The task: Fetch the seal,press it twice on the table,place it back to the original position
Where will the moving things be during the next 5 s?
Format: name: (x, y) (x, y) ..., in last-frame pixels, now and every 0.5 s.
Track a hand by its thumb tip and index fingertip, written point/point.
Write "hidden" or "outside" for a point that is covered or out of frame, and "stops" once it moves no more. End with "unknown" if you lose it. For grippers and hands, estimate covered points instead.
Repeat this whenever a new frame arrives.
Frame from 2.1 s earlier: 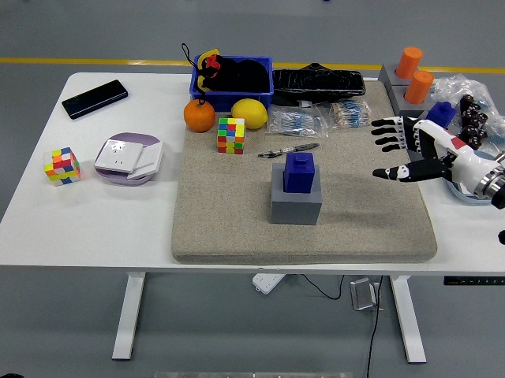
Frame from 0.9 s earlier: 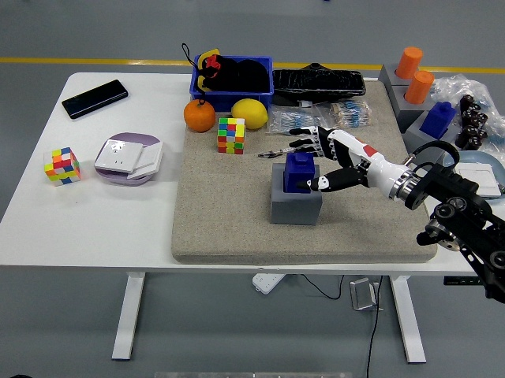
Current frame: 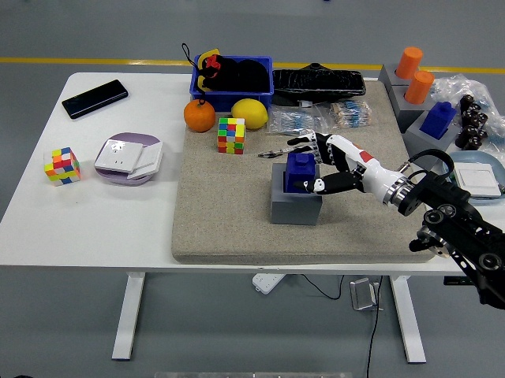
blue square seal: (300, 175) (301, 175) (301, 172) (312, 161) (348, 153) (372, 176) (371, 196) (368, 190) (351, 154) (319, 157) (297, 171)
right robot hand: (294, 184)/(288, 143) (294, 182)/(289, 148) (294, 178)/(292, 151) (305, 167)/(302, 139) (341, 159)/(340, 131) (365, 179)/(366, 154) (365, 197)/(365, 175) (362, 192)/(362, 169) (345, 158)/(345, 132) (313, 162)/(311, 135) (291, 175)/(288, 149)

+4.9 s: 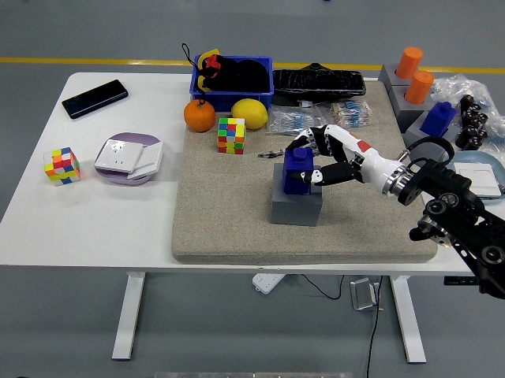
right robot hand: (291, 176)/(288, 149) (290, 175)/(287, 148) (290, 176)/(287, 150) (295, 175)/(291, 149) (294, 181)/(289, 149) (293, 187)/(283, 142) (290, 184)/(282, 131) (320, 167)/(318, 115) (396, 153)/(403, 109) (482, 135)/(496, 99) outside

